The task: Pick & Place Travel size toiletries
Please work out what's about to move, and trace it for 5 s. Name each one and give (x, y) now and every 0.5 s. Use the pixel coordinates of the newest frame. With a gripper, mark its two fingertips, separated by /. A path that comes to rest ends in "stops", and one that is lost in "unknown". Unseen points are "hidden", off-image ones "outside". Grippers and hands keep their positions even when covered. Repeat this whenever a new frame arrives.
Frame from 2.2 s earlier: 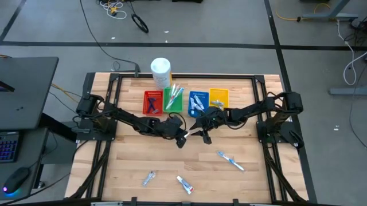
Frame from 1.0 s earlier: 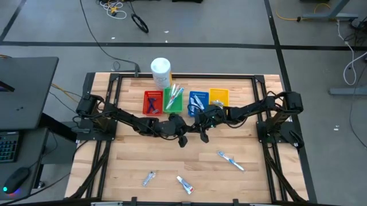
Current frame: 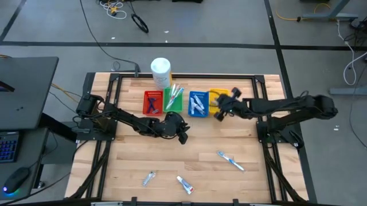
wrapped blue toothbrush: (231, 161) (231, 161) (231, 161) (231, 161) (231, 161) (231, 161) (231, 161) (231, 161) (231, 161) (231, 161) (219, 155)
robot's left gripper: (188, 124)/(190, 127) (188, 125)/(190, 127) (188, 125)/(190, 127) (188, 125)/(190, 127) (188, 132)/(190, 135) (190, 136)/(192, 140) (191, 143)/(192, 147) (192, 138)/(193, 142) (193, 132)/(193, 136) stops
robot's right gripper: (217, 101)/(217, 100) (217, 98)/(218, 97) (215, 101)/(217, 99) (214, 100)/(216, 97) (206, 121)/(206, 117) (207, 132)/(206, 128) (209, 138)/(207, 135) (226, 150)/(226, 146) (227, 156)/(227, 152) (225, 158)/(225, 154) (214, 157)/(214, 157)

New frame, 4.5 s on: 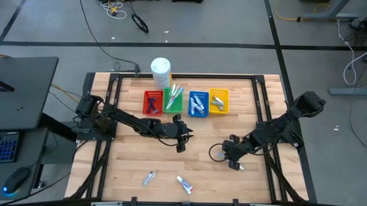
wrapped blue toothbrush: (231, 161) (219, 155) (208, 135) (206, 120) (205, 119) (204, 119) (204, 118) (203, 118) (202, 116) (197, 108) (188, 98)
robot's left gripper: (193, 131)/(194, 135) (193, 131)/(194, 135) (196, 131)/(197, 135) (202, 119)/(203, 123) (202, 116)/(204, 121) (202, 117)/(204, 123) (202, 111)/(204, 119) (203, 111)/(204, 114) (203, 112)/(204, 114) (200, 108)/(201, 109) (191, 98)/(192, 98)
robot's right gripper: (225, 158)/(225, 154) (214, 157)/(214, 157) (204, 123)/(204, 122) (202, 119)/(202, 119) (200, 114)/(200, 114) (199, 113)/(199, 113) (199, 113)/(199, 113) (199, 113)/(199, 113) (199, 114)/(200, 113) (204, 106)/(205, 103) (204, 107)/(205, 105)

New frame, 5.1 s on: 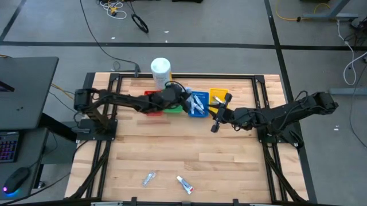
wrapped blue toothbrush: (186, 96) (177, 97) stops
robot's left gripper: (190, 95)/(191, 95) (176, 95)/(177, 95) (176, 100)/(177, 100) (174, 98)/(177, 100) (177, 98)/(181, 102) (185, 128)/(187, 132) (171, 148)/(174, 154) (171, 151)/(174, 158) (180, 163)/(180, 171) (180, 175)/(179, 182) (179, 175)/(178, 181)
robot's right gripper: (204, 107)/(205, 104) (204, 106)/(205, 103) (203, 109)/(203, 107) (202, 109)/(203, 106) (202, 109)/(203, 106) (202, 114)/(203, 111) (203, 116)/(203, 113) (202, 117)/(202, 115) (202, 119)/(202, 116) (204, 123)/(204, 121) (206, 126)/(206, 124)

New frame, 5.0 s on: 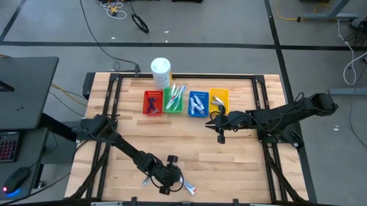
robot's left gripper: (179, 175)/(178, 181) (180, 178)/(179, 184) (184, 177)/(181, 186) (191, 175)/(189, 183) (192, 173)/(194, 181) (186, 174)/(189, 181) (185, 176)/(187, 184) (180, 169)/(181, 174) (177, 165)/(177, 169) (185, 142)/(186, 145) (205, 109)/(206, 112)
robot's right gripper: (206, 126)/(206, 124) (209, 137)/(209, 135) (209, 137)/(209, 135) (209, 137)/(209, 135) (209, 137)/(209, 135) (209, 137)/(209, 135) (209, 137)/(209, 135) (209, 137)/(209, 135) (209, 137)/(209, 135) (212, 138)/(212, 135) (222, 135)/(222, 133)

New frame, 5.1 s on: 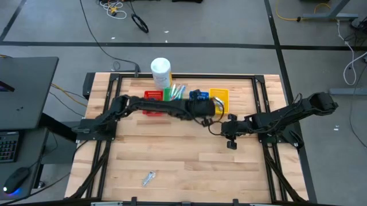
wrapped silver nail clipper: (149, 179) (149, 179) (149, 179) (149, 179) hidden hidden hidden hidden hidden hidden (200, 142)
robot's left gripper: (207, 105)/(208, 107) (205, 98)/(206, 101) (200, 97)/(202, 102) (175, 102)/(179, 108) (160, 151)/(163, 158) (147, 176)/(151, 182) (146, 182)/(150, 187) (146, 180)/(150, 186) (144, 178)/(148, 183) (158, 166)/(159, 168) (194, 143)/(195, 146)
robot's right gripper: (221, 135)/(221, 133) (221, 135)/(221, 133) (217, 135)/(217, 133) (209, 139)/(208, 137) (203, 146)/(202, 144) (203, 146)/(202, 143) (202, 144)/(202, 141) (203, 144)/(201, 138) stops

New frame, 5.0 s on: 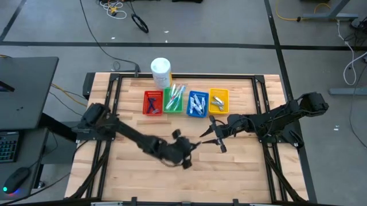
wrapped silver nail clipper: (200, 142) (200, 140) (199, 138) (201, 131) (206, 120) (212, 108) (214, 103) stops
robot's left gripper: (194, 143)/(195, 146) (200, 134)/(201, 137) (201, 133)/(202, 136) (200, 132)/(202, 136) (195, 129)/(199, 135) (195, 129)/(199, 135) (195, 129)/(199, 135) (196, 131)/(199, 137) (197, 131)/(199, 137) (197, 132)/(199, 138) (192, 121)/(195, 128)
robot's right gripper: (202, 143)/(200, 137) (200, 140)/(199, 134) (200, 139)/(199, 136) (199, 134)/(198, 132) (204, 120)/(204, 118) (217, 100)/(219, 99) (214, 102)/(217, 99) (214, 103)/(217, 99) (216, 101)/(218, 97) (216, 98)/(218, 94) (210, 101)/(212, 98)

